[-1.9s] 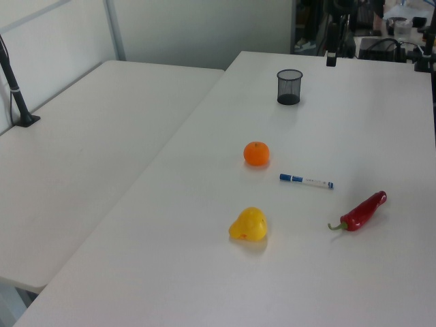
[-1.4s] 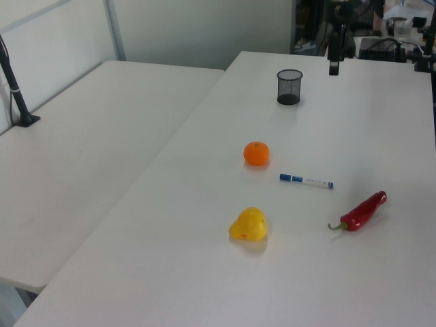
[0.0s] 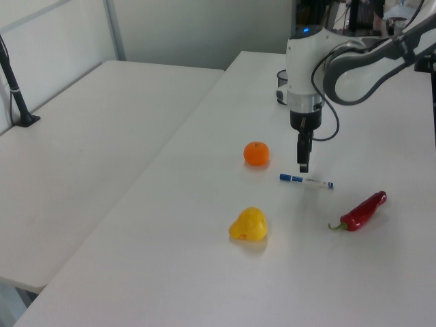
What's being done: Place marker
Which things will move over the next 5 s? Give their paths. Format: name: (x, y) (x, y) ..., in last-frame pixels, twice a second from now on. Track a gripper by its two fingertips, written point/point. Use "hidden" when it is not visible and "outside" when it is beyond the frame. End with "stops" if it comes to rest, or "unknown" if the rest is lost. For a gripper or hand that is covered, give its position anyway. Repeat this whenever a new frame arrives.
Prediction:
blue and white marker: (307, 181) (307, 181) (307, 181) (306, 182) (305, 177) (303, 165) (305, 128) (309, 79) (306, 42) (300, 28) (294, 23)
gripper: (308, 153)/(305, 172) (305, 167)/(302, 186) (305, 174)/(303, 189) (305, 180)/(304, 185) (304, 180)/(304, 184) (301, 165)/(300, 169) (303, 134)/(301, 137) (308, 76)/(306, 78) (306, 41)/(303, 42) (299, 12)/(296, 13) (294, 24)/(291, 25)

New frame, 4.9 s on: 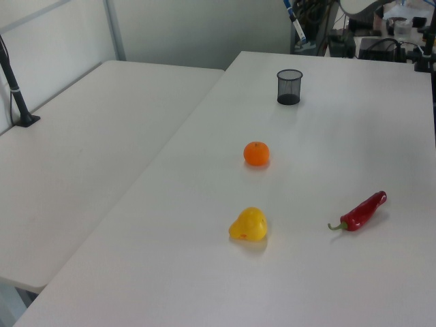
blue and white marker: (295, 20) (291, 37) (289, 53) (289, 63) (288, 81) stops
gripper: (294, 20)/(291, 21) (290, 37)/(287, 39) (288, 53)/(285, 54) (290, 60)/(286, 61) (298, 56)/(282, 63) (299, 53)/(282, 61) (321, 40)/(302, 47) (349, 30)/(329, 37) (344, 31)/(326, 39) (334, 43)/(320, 54) (330, 51)/(324, 64)

